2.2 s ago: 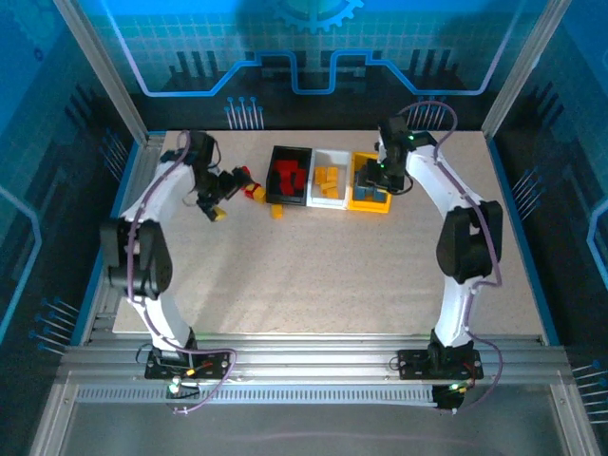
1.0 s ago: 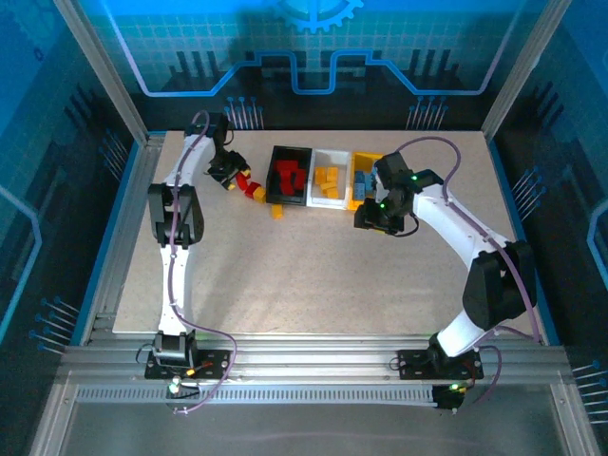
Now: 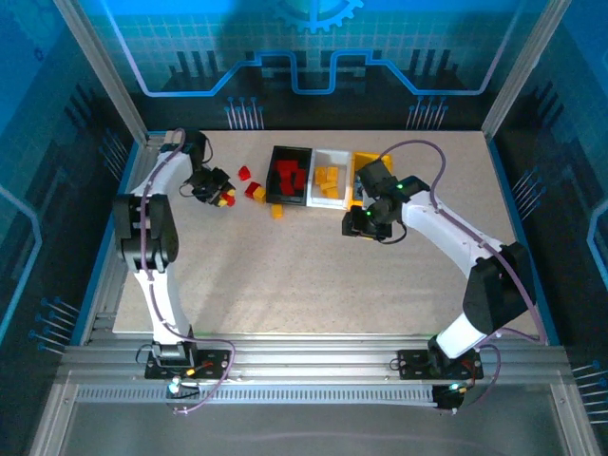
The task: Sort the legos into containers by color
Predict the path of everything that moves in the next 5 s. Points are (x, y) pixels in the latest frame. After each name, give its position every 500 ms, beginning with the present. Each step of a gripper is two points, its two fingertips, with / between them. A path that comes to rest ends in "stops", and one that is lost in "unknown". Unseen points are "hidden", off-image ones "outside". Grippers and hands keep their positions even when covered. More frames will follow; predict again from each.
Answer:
red lego brick: (244, 173) (244, 173) (237, 167) (237, 167) (237, 167) (237, 167) (237, 167) (237, 167) (237, 167) (239, 179) (239, 189)
red lego brick: (228, 199) (256, 172) stops
robot's left gripper: (227, 201)/(232, 196) (270, 165)/(275, 157) (262, 158)/(273, 145) (224, 169)/(238, 157) (226, 174)/(240, 164) (223, 180)/(236, 169) (215, 196)/(228, 184) (240, 145)/(243, 139) (244, 149)/(245, 148) (234, 174)/(234, 172) (233, 201)/(235, 197)
robot's right gripper: (347, 233)/(363, 236) (354, 248)/(369, 251) (361, 256)/(376, 259) (356, 257)/(372, 260) (351, 262)/(367, 265) (349, 264)/(364, 266) (333, 260)/(348, 261) (313, 245)/(324, 245) (331, 248)/(339, 249) (327, 248)/(335, 248) (320, 244)/(328, 245)

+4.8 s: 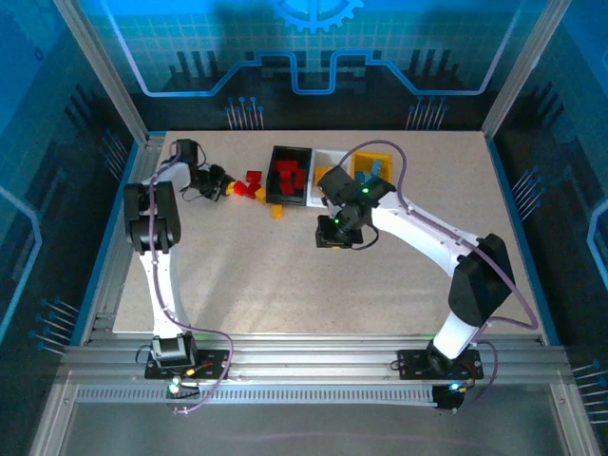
red lego brick: (239, 188) (239, 192) (238, 195) (237, 199) (234, 196) (232, 200) (231, 192) (258, 178) (281, 170) (282, 177) (282, 179)
robot's left gripper: (235, 188)/(235, 186) (224, 199)/(234, 186) (224, 204)/(237, 190) (230, 204)/(240, 195) (225, 203)/(237, 195) (228, 200)/(234, 196) (225, 197)/(231, 193) (260, 158)/(265, 153) (277, 167)/(286, 157) (253, 165)/(265, 154) (246, 159)/(252, 152)
robot's right gripper: (322, 245)/(330, 246) (316, 243)/(326, 244) (318, 246)/(329, 247) (320, 249)/(331, 249) (321, 250)/(332, 250) (322, 248)/(333, 249) (325, 250)/(336, 251) (342, 247)/(353, 249) (344, 247)/(355, 248) (342, 248)/(353, 250) (336, 247)/(347, 248)

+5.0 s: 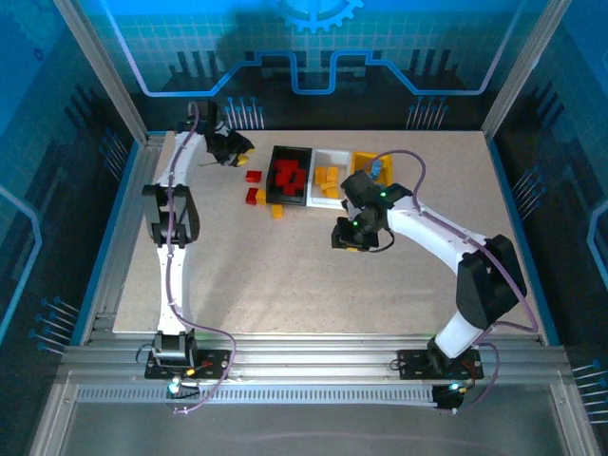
red lego brick: (282, 179) (282, 179) (282, 179) (283, 183) (285, 190) (288, 197) stops
red lego brick: (254, 176) (253, 177) (253, 184) (253, 203) (248, 215) (242, 227) (239, 234) stops
red lego brick: (252, 196) (252, 196) (251, 200) (251, 217) (257, 226) (263, 235) (267, 240) stops
yellow lego brick: (261, 197) (261, 197) (262, 198) (264, 205) (269, 213) (274, 222) (276, 227) stops
yellow lego brick: (276, 211) (276, 211) (276, 211) (277, 213) (281, 220) (285, 227) stops
black container: (289, 176) (289, 176) (289, 176) (290, 180) (293, 185) (295, 190) stops
robot's left gripper: (247, 159)/(252, 152) (260, 160)/(261, 160) (260, 169)/(260, 169) (265, 196)/(265, 196) (266, 227)/(266, 227) (245, 213)/(256, 206) (213, 216)/(244, 216) (220, 216)/(248, 224) (226, 219)/(252, 230) (231, 223)/(255, 236) (228, 222)/(252, 236)
robot's right gripper: (336, 247)/(347, 248) (336, 251)/(347, 252) (336, 250)/(347, 251) (337, 252)/(347, 253) (336, 256)/(346, 257) (316, 252)/(326, 252) (317, 249)/(329, 248) (338, 246)/(349, 247) (340, 248)/(351, 248) stops

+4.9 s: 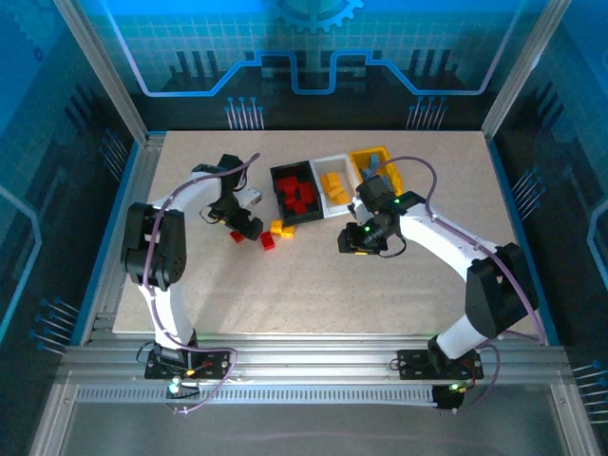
red lego brick: (239, 234) hidden hidden hidden hidden hidden (306, 200) stops
robot's left gripper: (228, 222)/(253, 236) (230, 233)/(248, 243) (234, 239)/(244, 244) (240, 227)/(249, 229) (264, 193)/(272, 191) (290, 185)/(299, 183) (282, 182)/(308, 177) (260, 183)/(289, 177) (246, 240)/(276, 228) (248, 253)/(277, 242) (255, 249)/(277, 243)
robot's right gripper: (342, 250)/(354, 251) (341, 250)/(353, 251) (341, 250)/(353, 251) (341, 248)/(352, 249) (350, 246)/(362, 248) (357, 243)/(368, 246) stops

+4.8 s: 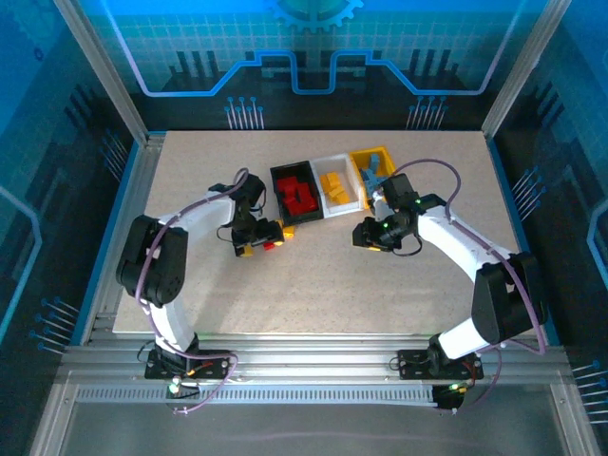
red lego brick: (290, 201) (290, 201) (290, 201) (290, 201) (289, 201) (289, 201) (289, 201) (287, 199) (284, 192) (283, 185) (283, 183)
red lego brick: (267, 240) (265, 242) (260, 237) (274, 203) (289, 188) (293, 193) (293, 193) (291, 192) (290, 185) (290, 179) hidden
black container: (296, 193) (296, 193) (296, 193) (296, 193) (296, 193) (295, 193) (295, 193) (294, 192) (294, 185) (294, 178) (295, 176)
robot's left gripper: (253, 253)/(278, 244) (259, 246)/(275, 241) (257, 248)/(265, 245) (272, 190)/(280, 188) (284, 184)/(295, 181) (276, 184)/(301, 180) (248, 207)/(279, 202) (224, 244)/(256, 237) (223, 248)/(254, 242) stops
robot's right gripper: (355, 243)/(366, 246) (357, 245)/(368, 247) (357, 246)/(369, 248) (357, 246)/(369, 248) (365, 248)/(377, 251) (366, 250)/(378, 254) (346, 253)/(357, 256) (309, 246)/(321, 246) (300, 240)/(311, 241) (291, 231)/(302, 233) (285, 233)/(298, 233)

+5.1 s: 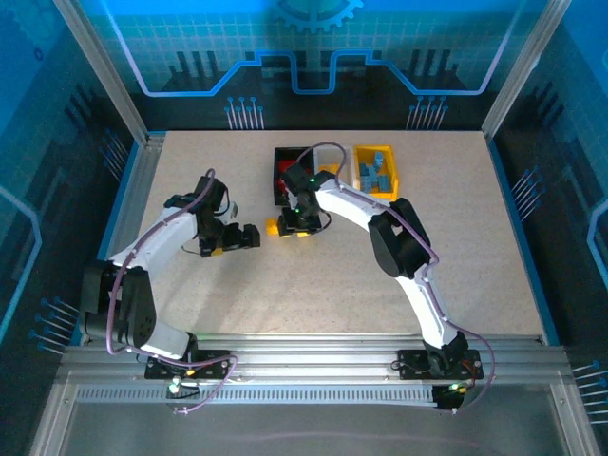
yellow lego brick: (272, 226) (272, 226) (272, 227) (269, 228) (298, 177) (314, 177) (329, 178) (341, 179) stops
yellow lego brick: (282, 226) (282, 226) (282, 226) (282, 226) (282, 226) (283, 226) (284, 227) (286, 222) (298, 198) (309, 174) (333, 169)
robot's left gripper: (224, 251)/(254, 246) (237, 240)/(262, 227) (263, 228)/(282, 222) (266, 227)/(274, 224) (294, 174)/(301, 170) (322, 167)/(338, 155) (220, 172)/(244, 154) (201, 234)/(229, 215) (198, 233)/(226, 214) (193, 232)/(222, 213) (170, 226)/(203, 214)
robot's right gripper: (284, 235)/(298, 234) (281, 227)/(294, 226) (304, 232)/(318, 232) (314, 234)/(328, 235) (346, 223)/(359, 226) (353, 228)/(367, 230) (280, 225)/(297, 222) (280, 232)/(296, 226) (281, 226)/(290, 223) (304, 170)/(313, 169) (326, 165)/(349, 164)

